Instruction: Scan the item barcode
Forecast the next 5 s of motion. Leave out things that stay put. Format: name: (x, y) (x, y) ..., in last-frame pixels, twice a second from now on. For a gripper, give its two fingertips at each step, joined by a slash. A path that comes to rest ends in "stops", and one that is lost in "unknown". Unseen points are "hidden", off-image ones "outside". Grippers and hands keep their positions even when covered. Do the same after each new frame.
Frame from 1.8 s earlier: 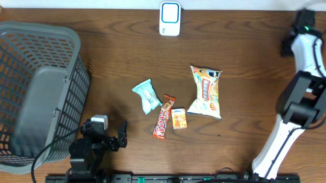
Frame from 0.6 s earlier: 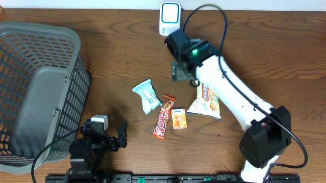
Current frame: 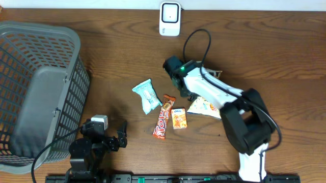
yellow and white snack bag: (205, 93) (202, 88) (177, 85) (171, 81) (168, 64) (163, 35) (168, 15) (200, 17) (231, 19) (266, 34) (306, 69)
robot's right gripper: (193, 90)/(209, 89) (197, 89)/(197, 89) (174, 90)/(174, 90) (165, 83)/(165, 83) (165, 74)/(165, 74) (163, 27)/(163, 27) (155, 10)/(155, 10) (157, 8)/(157, 8) (182, 14)/(182, 14) (278, 23)/(278, 23) (314, 75)/(314, 75)

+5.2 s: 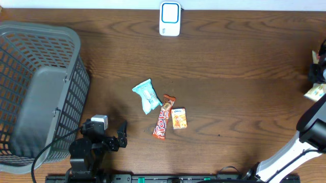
small orange tissue pack: (179, 118) (179, 118) (179, 118) (179, 118) (179, 118) (179, 118) (185, 116) (194, 110) (192, 103) (184, 93) (179, 88)
robot's right gripper: (324, 78)/outside (302, 48)/outside (213, 44)/(235, 51) (164, 94)/(189, 91) (165, 117)/(182, 113) (169, 116)/(181, 114) (179, 117)/(179, 117) (199, 104)/(199, 104) (189, 94)/(189, 94) (179, 71)/(181, 85) (176, 71)/(195, 69)

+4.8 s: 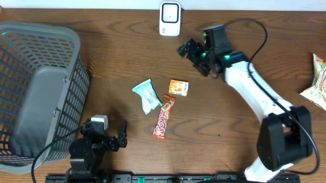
small orange tissue pack: (179, 87) (179, 88) (178, 88) (180, 89) (182, 91) (187, 105) (187, 107) (185, 102) (178, 99) (174, 92) (174, 57)
robot's right gripper: (178, 51)/(194, 64) (175, 82)/(188, 74) (176, 88)/(183, 82) (179, 87)/(179, 87) (183, 87)/(183, 87) (188, 106)/(188, 106) (189, 106)/(189, 106) (187, 102)/(187, 102) (176, 98)/(176, 98) (175, 96)/(175, 96) (178, 55)/(178, 55)

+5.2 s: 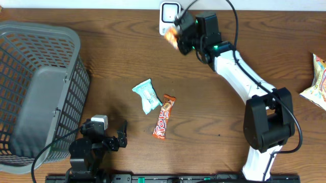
small orange tissue pack: (174, 38) (173, 11) hidden hidden (266, 44) (293, 63) (306, 74) (288, 74) stops
robot's right gripper: (176, 29)/(176, 29) (177, 13)/(177, 13) (174, 4)/(174, 4) (182, 15)/(182, 15) (247, 25)/(247, 25) (307, 60)/(307, 60) (313, 68)/(323, 72) (302, 45)/outside (259, 16)/(274, 28) (154, 73)/(174, 65) (143, 100)/(157, 87)

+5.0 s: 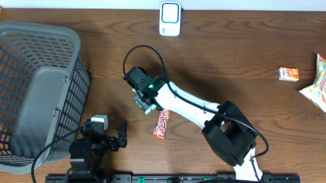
light blue packet: (147, 96) (147, 96) hidden (162, 98) (170, 84) (170, 84) (174, 90) (176, 93) (176, 93) (179, 93) (179, 93)
red candy bar: (164, 116) (164, 116) (166, 117) (170, 120) stops
robot's right gripper: (143, 100)/(157, 87) (139, 97)/(150, 88) (149, 97)/(150, 96) (155, 96)/(155, 96) (165, 81)/(165, 81) (165, 81)/(165, 81) (175, 86)/(181, 81) (178, 87)/(178, 87) (165, 88)/(165, 88) (170, 92)/(170, 92) (178, 82)/(178, 82)

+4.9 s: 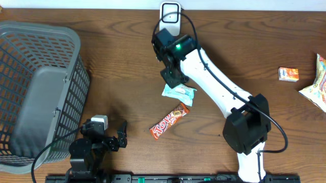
light blue packet: (179, 93) (179, 90) (180, 89) (180, 87) (179, 88) (183, 83) (188, 78) (188, 78) (184, 83) stops
robot's right gripper: (177, 80)/(177, 80) (178, 94)/(178, 94) (178, 79)/(181, 77) (177, 89)/(195, 76) (181, 93)/(196, 77) (192, 85)/(193, 84) (188, 86)/(188, 86) (191, 89)/(191, 89) (188, 93)/(188, 93) stops

